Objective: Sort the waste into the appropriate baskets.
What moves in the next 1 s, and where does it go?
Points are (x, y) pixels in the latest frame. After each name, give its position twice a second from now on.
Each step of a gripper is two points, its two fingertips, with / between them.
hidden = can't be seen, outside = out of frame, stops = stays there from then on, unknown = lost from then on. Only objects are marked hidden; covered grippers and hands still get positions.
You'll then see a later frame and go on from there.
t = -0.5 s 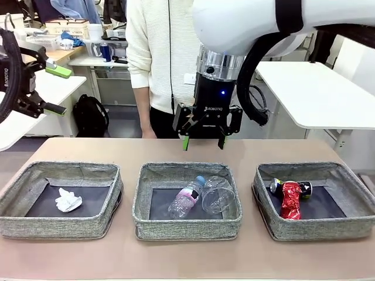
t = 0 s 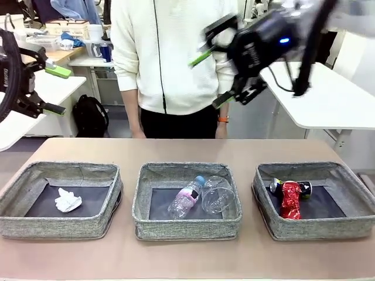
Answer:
robot's right gripper: (213, 108)/(188, 73) (286, 115)/(286, 68) (283, 121)/(280, 75)

